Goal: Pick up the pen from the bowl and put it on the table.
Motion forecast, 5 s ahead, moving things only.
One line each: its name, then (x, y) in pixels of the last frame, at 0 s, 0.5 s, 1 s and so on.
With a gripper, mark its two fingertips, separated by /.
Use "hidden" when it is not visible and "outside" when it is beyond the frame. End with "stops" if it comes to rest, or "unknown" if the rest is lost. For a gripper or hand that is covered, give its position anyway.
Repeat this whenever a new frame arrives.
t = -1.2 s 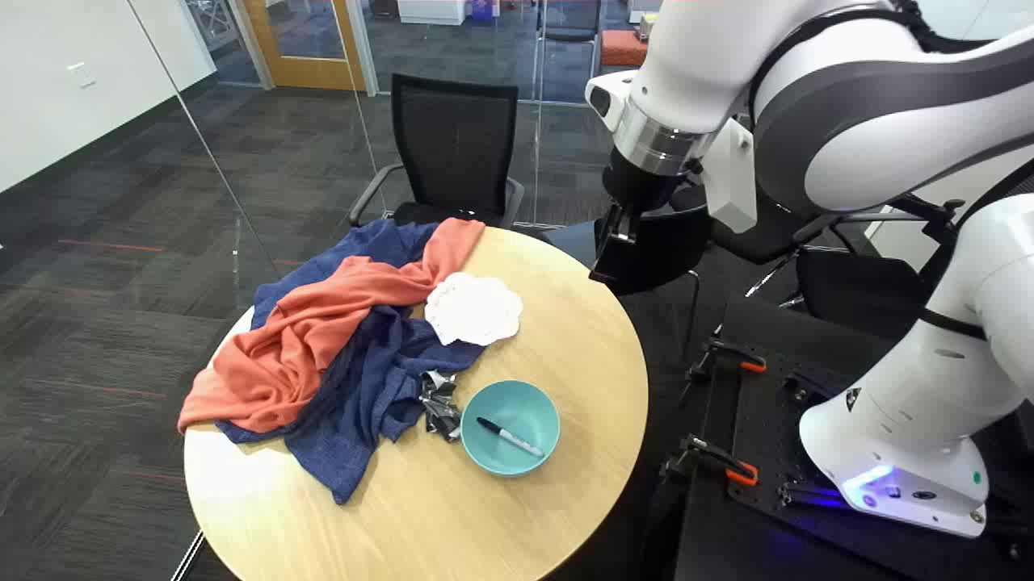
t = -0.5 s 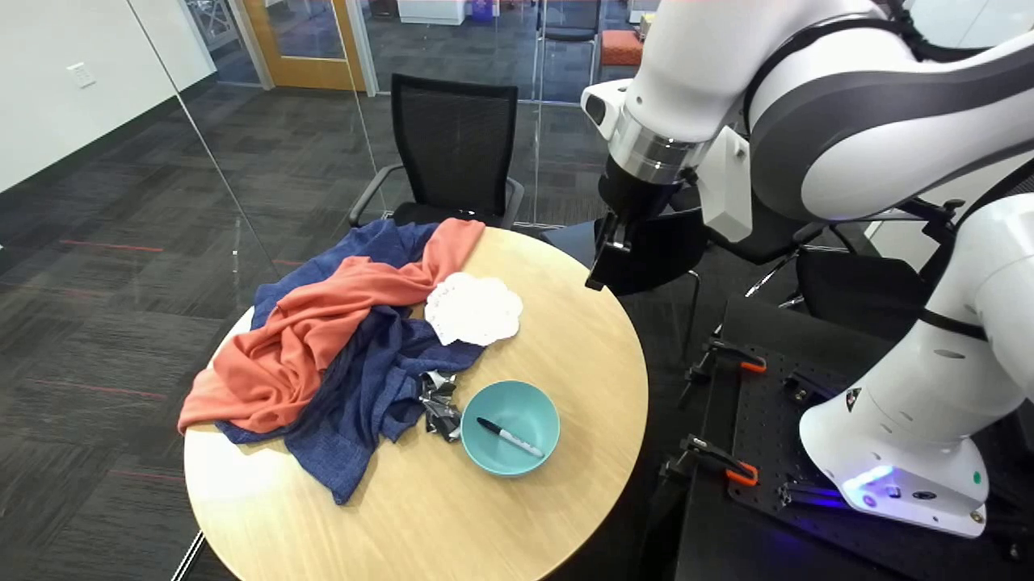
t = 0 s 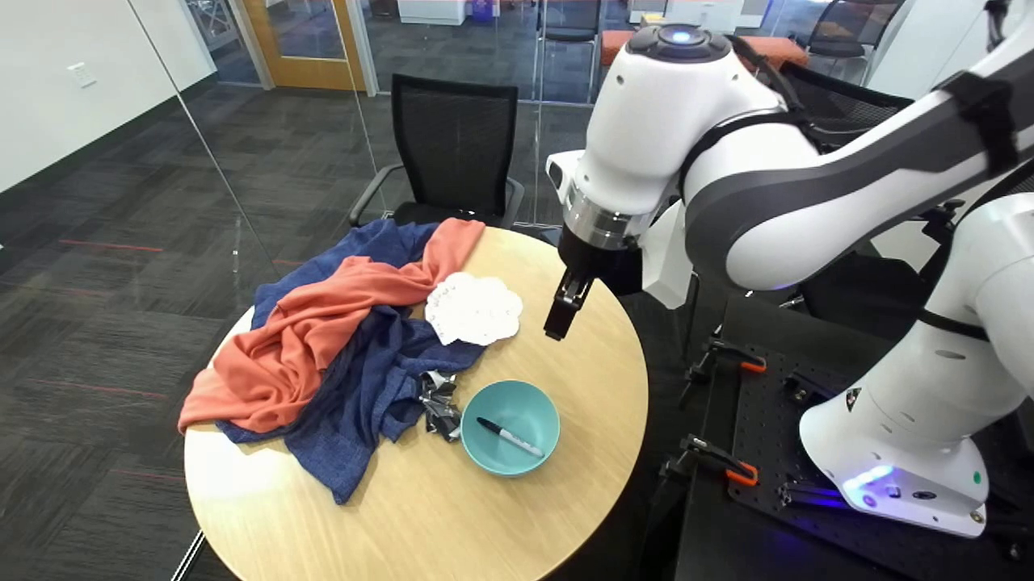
black and grey marker pen: (511, 437) (511, 437) (511, 437) (511, 437) (511, 437) (511, 437) (511, 437) (511, 437) (511, 435) (519, 420) (529, 394)
gripper: (572, 287)/(552, 333) (553, 340)/(530, 384) (544, 357)/(520, 403) (545, 360)/(522, 404) (537, 382)/(515, 424) (525, 394)/(503, 436) (519, 405)/(497, 446) (516, 416)/(497, 449) (510, 429)/(504, 439) (513, 420)/(510, 426) (530, 376)/(526, 382)

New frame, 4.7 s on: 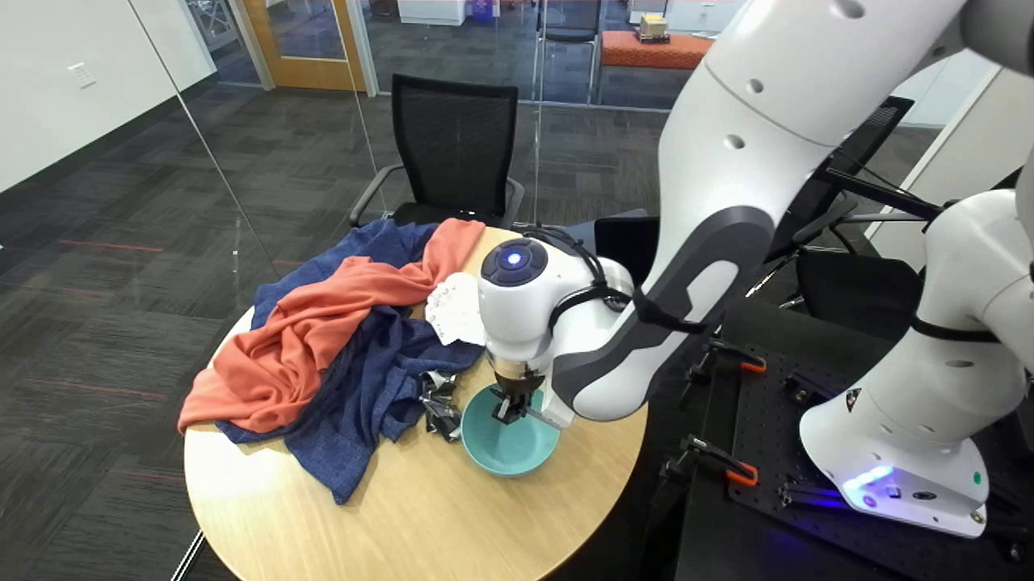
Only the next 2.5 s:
black and grey marker pen: (525, 408) (532, 381) (539, 354) (540, 335) (530, 350) (532, 363)
gripper: (523, 404)/(519, 411) (537, 349)/(532, 354) (552, 318)/(546, 322) (546, 330)/(540, 334) (536, 343)/(531, 346) (541, 339)/(519, 348)

